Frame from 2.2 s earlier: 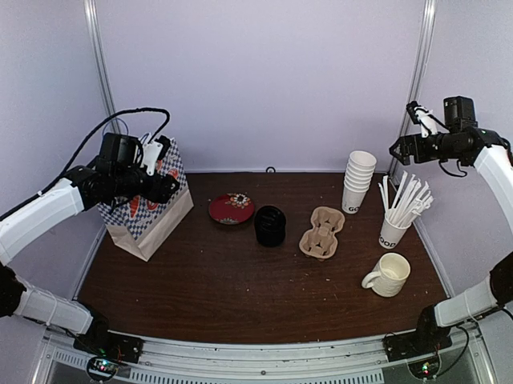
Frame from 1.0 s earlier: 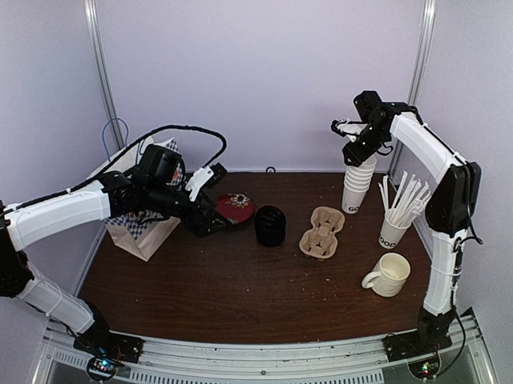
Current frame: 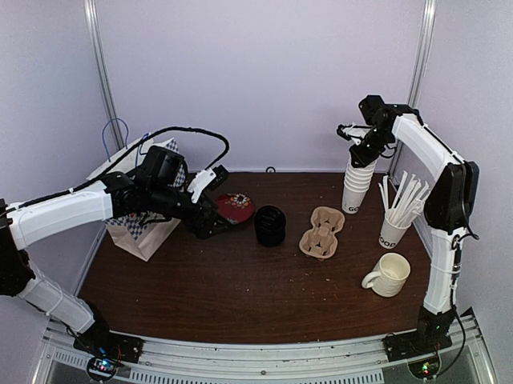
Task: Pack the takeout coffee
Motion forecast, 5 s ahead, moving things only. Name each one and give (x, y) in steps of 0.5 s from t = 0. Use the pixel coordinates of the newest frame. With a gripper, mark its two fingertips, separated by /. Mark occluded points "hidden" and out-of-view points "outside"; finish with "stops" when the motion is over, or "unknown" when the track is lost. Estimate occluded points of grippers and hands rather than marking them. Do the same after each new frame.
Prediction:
white paper cup: (359, 172) (368, 164) (376, 157) (374, 149) (354, 167) (300, 232) (259, 268) (258, 271) (260, 276) stops
robot's left gripper: (218, 209)/(232, 228) (219, 210)/(233, 229) (222, 213)/(235, 233) (224, 216)/(237, 235) (217, 210)/(233, 230) (202, 195)/(222, 214) (198, 189)/(220, 207) (195, 185)/(217, 203) stops
robot's right gripper: (355, 165)/(358, 163) (358, 162)/(358, 162) (372, 146)/(372, 146) (377, 129)/(377, 129) (353, 161)/(353, 161) (308, 250)/(308, 250) (258, 270)/(258, 270) (255, 276)/(255, 276) (252, 271)/(251, 259) (263, 227)/(267, 217) (262, 232)/(267, 222)

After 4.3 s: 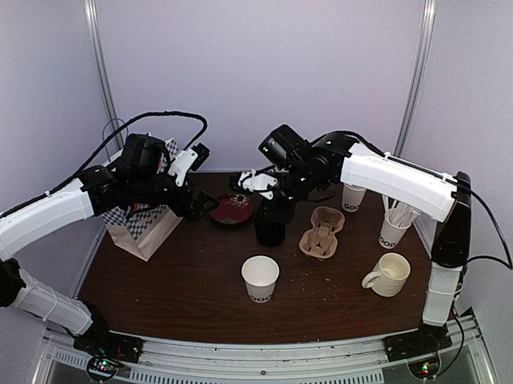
black cup lid: (270, 217) (270, 217) (270, 217) (270, 217) (270, 212) (268, 193) (254, 204) (248, 199) stops
robot's left gripper: (195, 185)/(218, 204) (195, 185)/(218, 204) (195, 185)/(218, 204) (195, 185)/(218, 204) (195, 185)/(218, 204) (202, 196)/(220, 216) (225, 182)/(244, 218) (230, 184)/(251, 216) (236, 189)/(253, 215) (239, 188)/(256, 213) (239, 186)/(254, 208)
robot's right gripper: (260, 220)/(263, 212) (263, 233)/(268, 223) (263, 237)/(267, 228) (264, 231)/(266, 227) (265, 228)/(267, 227) (265, 199)/(265, 198) (255, 199)/(255, 200) (251, 195)/(251, 195) (251, 194)/(250, 195) (252, 194)/(251, 195) (302, 183)/(305, 176)

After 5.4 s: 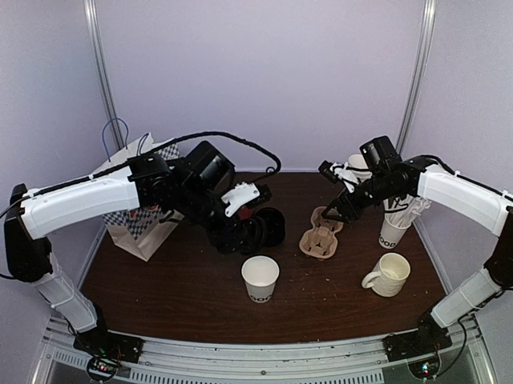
black cup lid: (252, 235) (256, 261) (260, 266) stops
robot's left gripper: (241, 227)/(252, 248) (247, 250)/(258, 270) (249, 255)/(260, 275) (250, 254)/(266, 281) (245, 240)/(260, 269) (228, 242)/(251, 253) (241, 253)/(260, 259) (247, 259)/(262, 263) (247, 260)/(261, 264) (246, 258)/(263, 264) (245, 250)/(265, 259)
robot's right gripper: (323, 215)/(331, 205) (322, 217)/(330, 206) (322, 217)/(329, 206) (322, 218)/(329, 206) (320, 217)/(327, 207) (297, 257)/(301, 256) (283, 271)/(287, 273) (278, 272)/(282, 275) (278, 274)/(280, 276) (279, 272)/(282, 273) (280, 258)/(285, 258)

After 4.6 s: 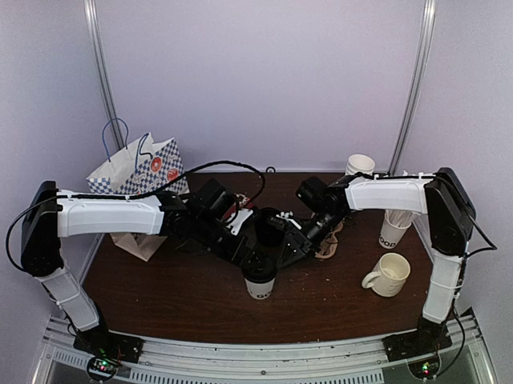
robot's left gripper: (245, 257)/(263, 264) (244, 246)/(263, 255) (247, 248)/(262, 253) (246, 255)/(257, 259) (247, 256)/(257, 260) (247, 257)/(258, 260) (242, 245)/(263, 254) (226, 242)/(243, 247) (223, 254)/(238, 256) (228, 255)/(243, 257) (230, 255)/(245, 256)
robot's right gripper: (278, 266)/(282, 267) (281, 260)/(286, 260) (274, 278)/(280, 276) (271, 277)/(277, 277) (270, 275)/(278, 275) (273, 275)/(281, 273) (281, 258)/(288, 254) (284, 256)/(290, 250) (274, 267)/(282, 261) (270, 276)/(279, 268) (268, 278)/(278, 271)

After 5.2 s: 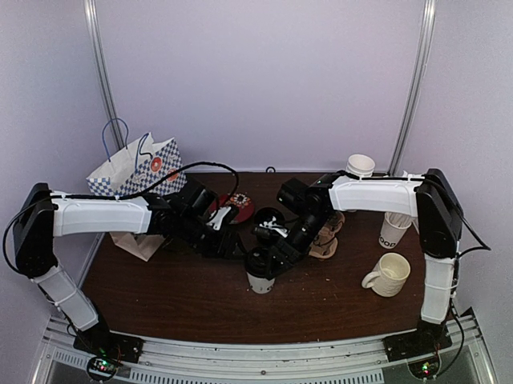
white paper cup: (261, 271) (262, 271) (262, 271) (261, 268) (261, 270) (260, 270) (259, 270) (259, 270) (259, 271) (261, 271) (280, 259)
black cup lid: (261, 262) (262, 262) (262, 262) (262, 257) (263, 260) (261, 260) (260, 260) (260, 260) (260, 261) (262, 262) (281, 247)
robot's left gripper: (231, 256)/(247, 257) (233, 257)/(247, 257) (233, 257)/(247, 257) (231, 253)/(249, 253) (224, 217)/(246, 222) (190, 176)/(218, 188) (178, 182)/(207, 196) (177, 177)/(205, 193) stops
robot's right gripper: (267, 279)/(279, 271) (267, 277)/(280, 271) (268, 277)/(281, 273) (268, 270)/(282, 261) (282, 246)/(293, 232) (281, 245)/(283, 215) (260, 258)/(258, 228) (259, 270)/(255, 240) (259, 273)/(256, 245) (259, 272)/(257, 248) (278, 261)/(276, 237)

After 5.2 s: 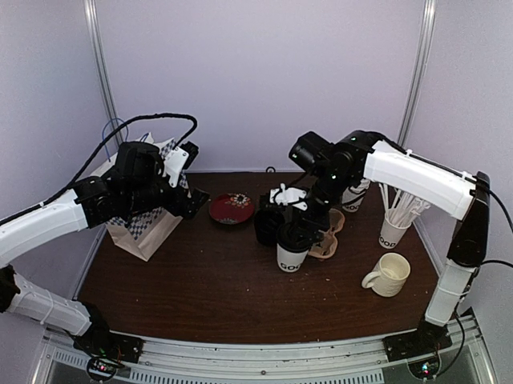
white paper cup: (292, 250) (342, 239) (362, 235) stops
white paper cup: (358, 176) (358, 176) (358, 176) (358, 176) (358, 176) (358, 176) (358, 176) (358, 176) (358, 176) (361, 172) (369, 155)
black cup lid: (294, 237) (345, 228) (365, 224) stops
robot's left gripper: (180, 178)/(208, 196) (182, 181)/(209, 200) (183, 183)/(210, 202) (183, 184)/(210, 203) (185, 182)/(211, 201) (186, 184)/(212, 204) (189, 186)/(214, 206) (190, 186)/(214, 206) stops
robot's right gripper: (294, 245)/(295, 223) (355, 225)/(364, 208) (357, 229)/(368, 212) (354, 232)/(367, 214) (347, 188)/(363, 172) (344, 173)/(356, 162) (354, 168)/(363, 161) (354, 168)/(359, 165) (355, 168)/(357, 167) (359, 162)/(359, 162) (367, 146)/(367, 146)

